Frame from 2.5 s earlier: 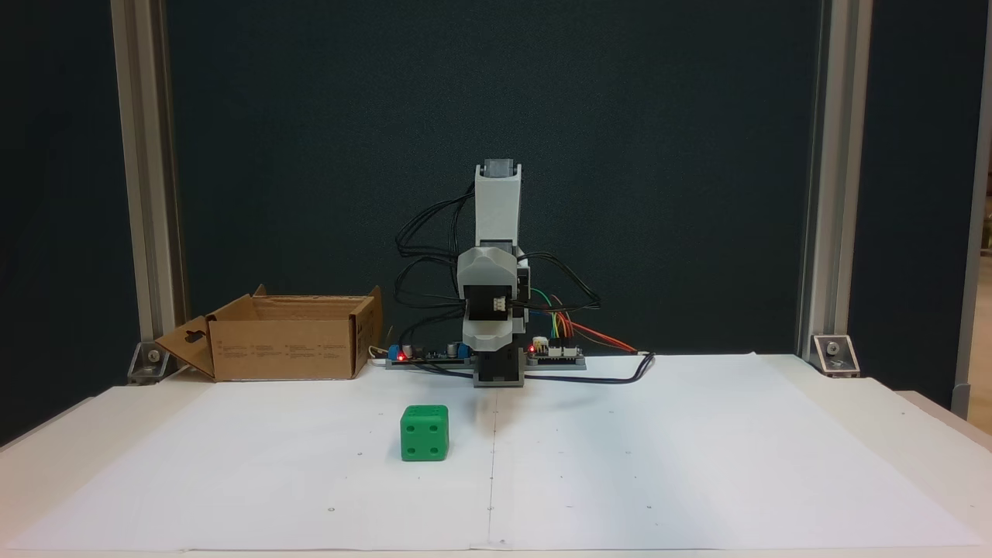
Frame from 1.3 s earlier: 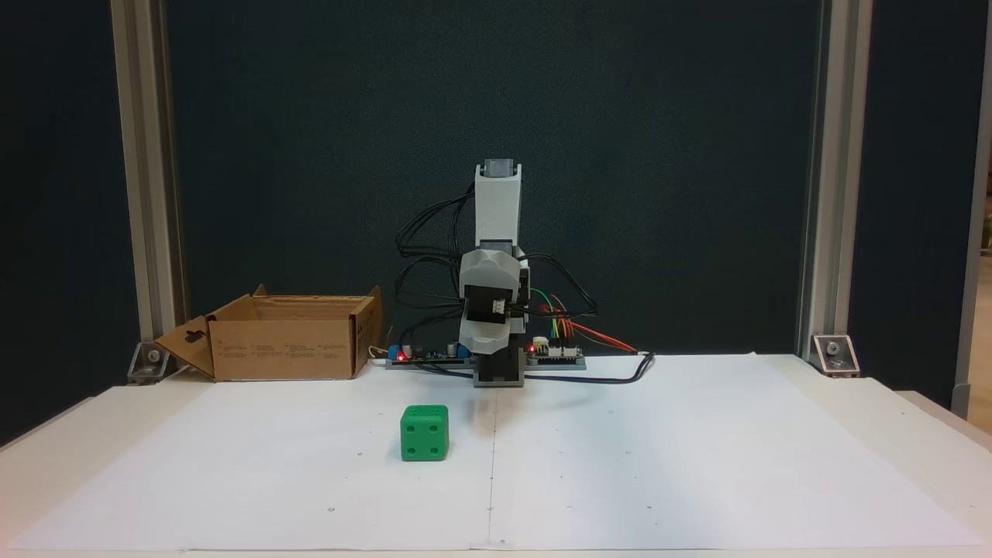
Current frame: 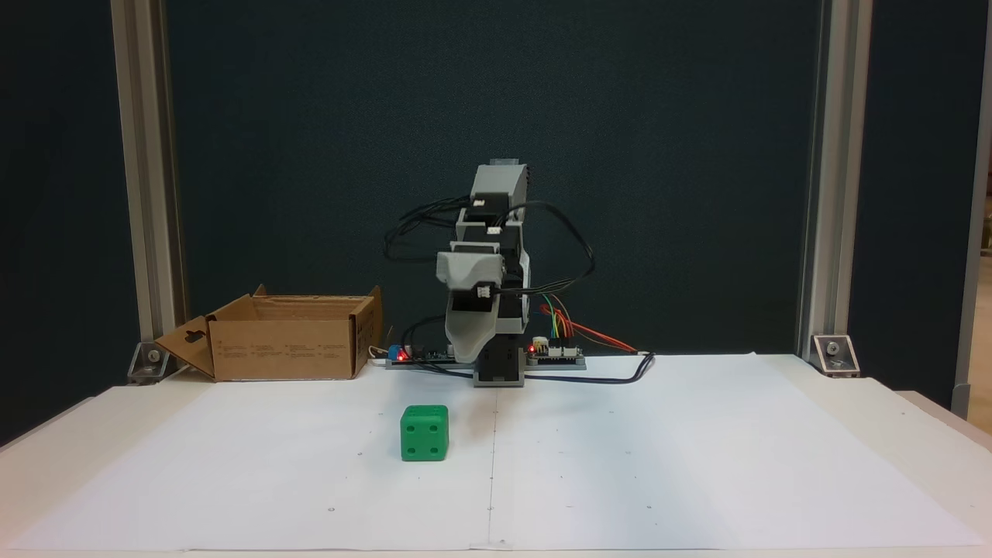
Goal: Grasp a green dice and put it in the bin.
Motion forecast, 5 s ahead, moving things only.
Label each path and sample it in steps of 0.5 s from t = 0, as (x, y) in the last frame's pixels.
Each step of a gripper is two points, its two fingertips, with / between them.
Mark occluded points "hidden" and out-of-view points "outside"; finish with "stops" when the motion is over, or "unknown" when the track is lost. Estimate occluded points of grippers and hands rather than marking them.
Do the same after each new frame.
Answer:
gripper: (462, 273)/(468, 329) (458, 302)/(471, 331) (437, 289)/(459, 299) (420, 315)/(446, 315) (413, 350)/(440, 343) (422, 361)/(437, 351) (419, 377)/(434, 368) (422, 404)/(436, 389) (427, 428)/(438, 411) (424, 453)/(435, 432) (424, 465)/(435, 443)

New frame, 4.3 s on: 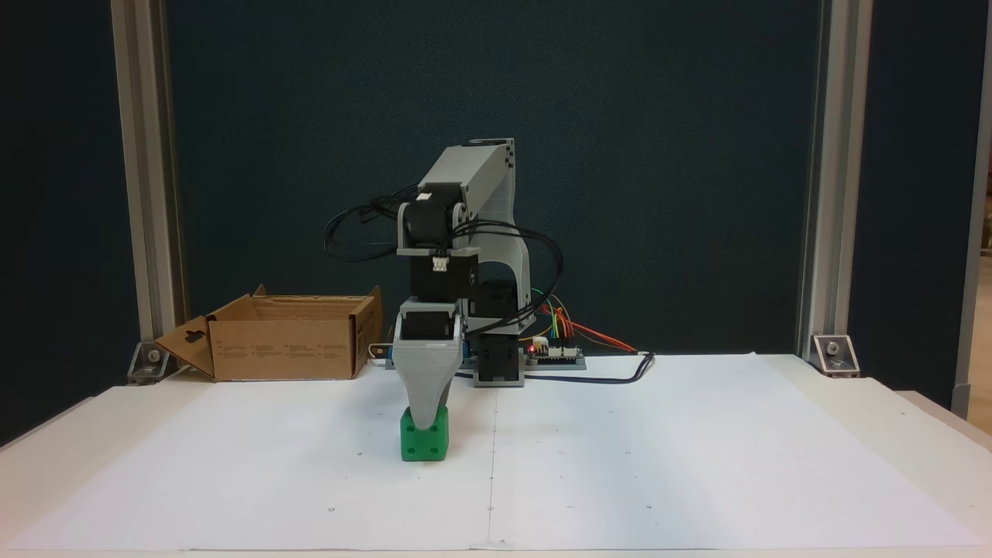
green dice: (425, 432) (425, 432) (425, 432) (425, 432) (425, 432) (429, 395) (430, 308) (404, 272) (357, 294) (310, 315) hidden
gripper: (425, 440)/(436, 422) (426, 465)/(436, 442) (420, 471)/(432, 448) (408, 478)/(422, 455) (407, 477)/(420, 457) (420, 468)/(426, 456) (435, 308)/(444, 306) (330, 278)/(355, 283) (281, 252)/(306, 261) (270, 318)/(294, 322) (224, 290)/(272, 304)

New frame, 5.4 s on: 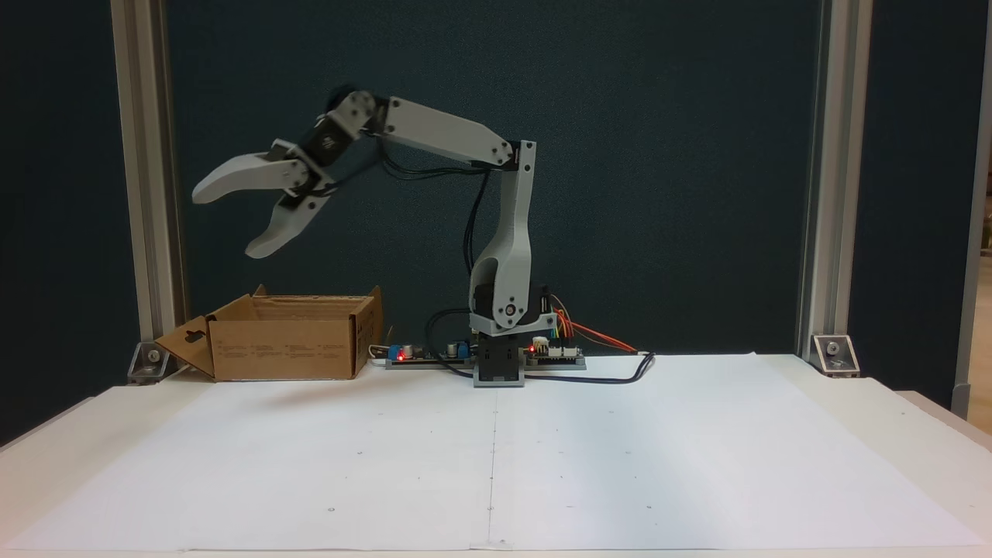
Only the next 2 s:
gripper: (170, 181)/(218, 227) (340, 197)/(354, 254) (462, 285)/(456, 339) (488, 258)/(479, 322) (489, 219)/(479, 284)

